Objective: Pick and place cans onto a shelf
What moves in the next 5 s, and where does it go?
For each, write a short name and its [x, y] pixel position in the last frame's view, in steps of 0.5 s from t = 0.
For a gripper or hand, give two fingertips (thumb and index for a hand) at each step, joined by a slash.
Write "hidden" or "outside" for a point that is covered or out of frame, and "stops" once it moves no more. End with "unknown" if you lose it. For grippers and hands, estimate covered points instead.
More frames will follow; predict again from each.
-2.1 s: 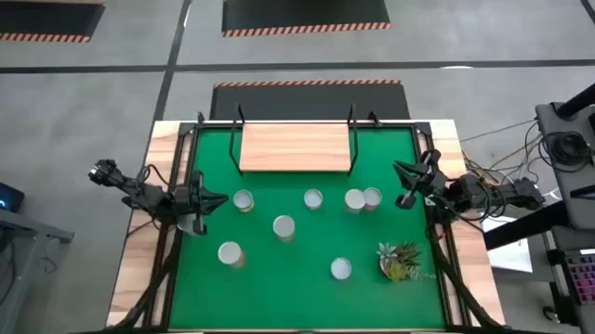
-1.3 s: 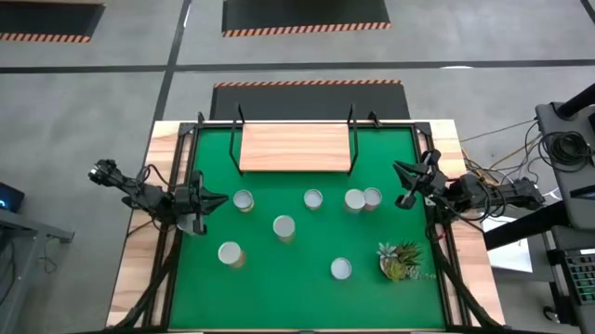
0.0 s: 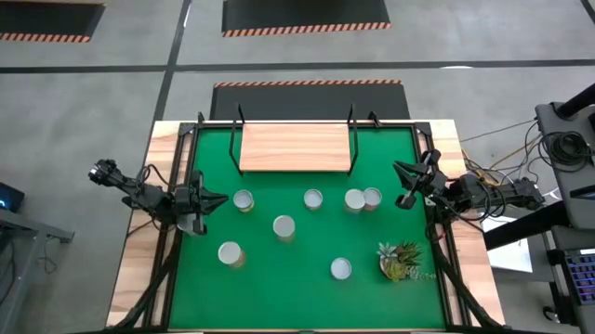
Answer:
green-labelled can: [284, 228] [284, 228] [284, 228] [284, 228] [284, 228] [284, 228] [284, 228] [284, 228] [284, 228] [285, 219] [291, 174]
robot's left gripper: [228, 197]/[228, 198] [228, 197]/[228, 198] [228, 196]/[228, 197] [208, 213]/[207, 214] [194, 212]/[194, 212] [255, 208]/[255, 208] [278, 231]/[278, 232] [282, 225]/[283, 238] [282, 214]/[286, 237] [283, 215]/[286, 234] [292, 189]/[299, 209]
robot's right gripper: [386, 168]/[387, 166] [386, 168]/[387, 166] [386, 168]/[387, 166] [387, 167]/[387, 166] [389, 164]/[390, 163] [399, 153]/[400, 152] [392, 155]/[393, 153] stops

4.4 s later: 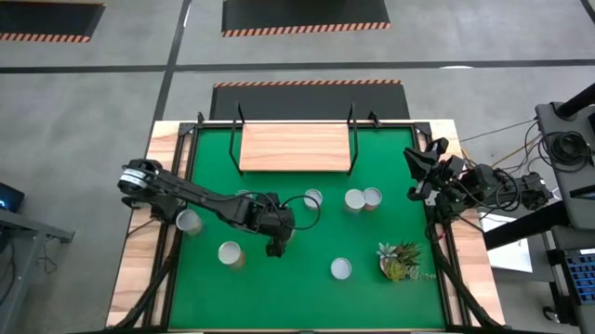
green-labelled can: [284, 228] [290, 183] [296, 138] [290, 131] [289, 129] [291, 131] [293, 132] [294, 128] stops
robot's left gripper: [283, 214]/[286, 235] [290, 203]/[295, 222] [282, 121]/[295, 137] [273, 112]/[287, 124] [285, 120]/[297, 131] [287, 118]/[301, 131] [287, 121]/[299, 138] [288, 148]/[289, 154] [285, 130]/[285, 130] [284, 127]/[284, 127] [283, 193]/[283, 193]

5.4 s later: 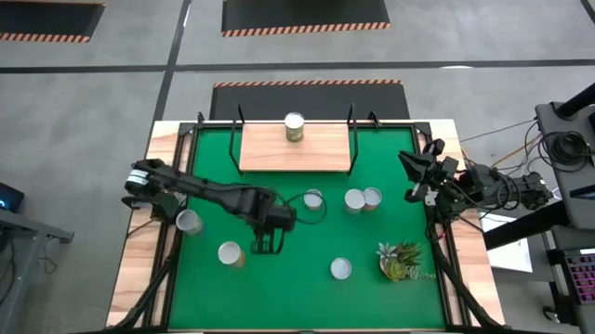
orange-labelled can: [232, 254] [232, 254] hidden hidden hidden hidden [283, 228] [285, 188] [288, 153] [290, 141] [290, 142]
robot's left gripper: [270, 226]/[270, 226] [253, 227]/[253, 227] [223, 244]/[233, 253] [218, 242]/[237, 257] [221, 244]/[239, 259] [225, 246]/[239, 259] [257, 228]/[267, 247] [278, 176]/[282, 196] [281, 139]/[287, 156] [284, 136]/[290, 152] [284, 135]/[291, 153]
robot's right gripper: [387, 159]/[388, 157] [370, 170]/[370, 168] [363, 170]/[363, 168] [363, 171]/[363, 169] [362, 173]/[363, 171] stops

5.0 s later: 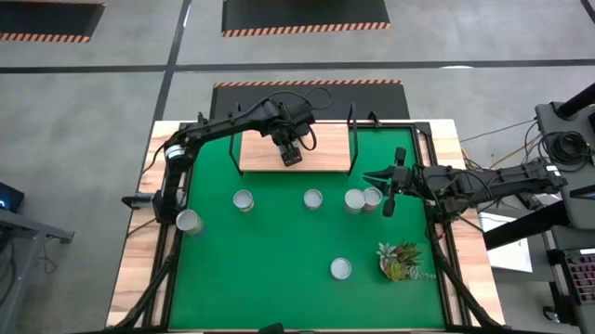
orange-labelled can: [290, 142] [289, 147] [289, 150] [290, 151] [291, 153] [292, 153] [294, 154] stops
robot's left gripper: [284, 135]/[291, 153] [292, 135]/[299, 156] [273, 133]/[277, 144] [271, 136]/[272, 137] [275, 143]/[275, 143] [283, 157]/[283, 157] [280, 146]/[280, 146] [282, 158]/[282, 158] [292, 173]/[292, 173] [281, 158]/[281, 158] [288, 149]/[288, 149]
robot's right gripper: [362, 177]/[362, 175] [362, 177]/[362, 176] [362, 178]/[362, 176] [362, 178]/[363, 176] [362, 178]/[363, 177] [362, 178]/[363, 177] [362, 178]/[363, 177] [362, 179]/[363, 177] [351, 179]/[351, 179] [325, 157]/[325, 157] [315, 147]/[315, 147]

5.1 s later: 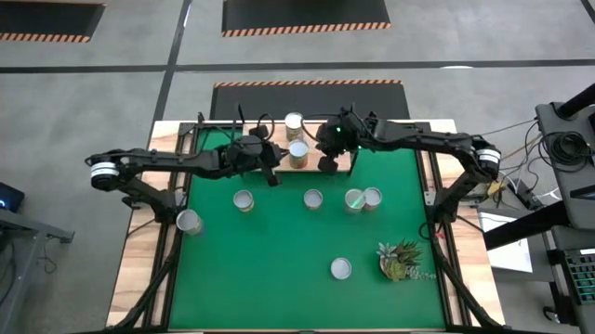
robot's right gripper: [315, 148]/[315, 148] [309, 153]/[309, 153] [309, 150]/[309, 150] [305, 145]/[305, 145] [305, 146]/[305, 146] [306, 144]/[306, 144] [305, 142]/[305, 142] [303, 143]/[303, 143] [304, 151]/[304, 151] [305, 150]/[305, 150] [310, 150]/[310, 150]

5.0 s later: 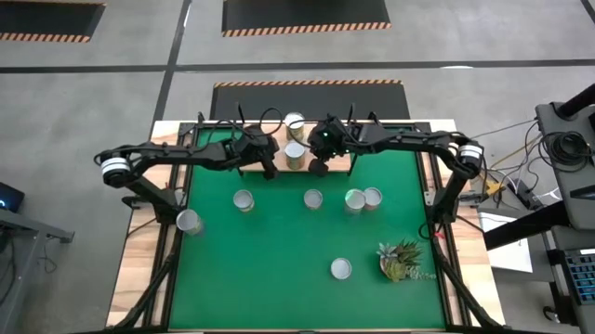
pale-labelled can: [354, 201] [354, 201] hidden [354, 201] [354, 201] [353, 200] [334, 186] [329, 164] [328, 139] [327, 134] [326, 134]
human hand: outside outside outside outside outside outside outside outside [372, 332]/[365, 315] [371, 332]/[365, 308] [370, 332]/[364, 302]
robot's left gripper: [277, 149]/[277, 149] [277, 161]/[277, 161] [274, 160]/[274, 160] [276, 158]/[276, 158] stops
robot's right gripper: [310, 150]/[310, 150] [327, 185]/[327, 185] [350, 207]/[355, 205] [345, 208]/[363, 198] [345, 205]/[363, 193] [345, 207]/[359, 197] [328, 198]/[335, 180] [330, 157]/[331, 139] [332, 141]/[328, 124] [330, 135]/[325, 118] [329, 135]/[325, 117]

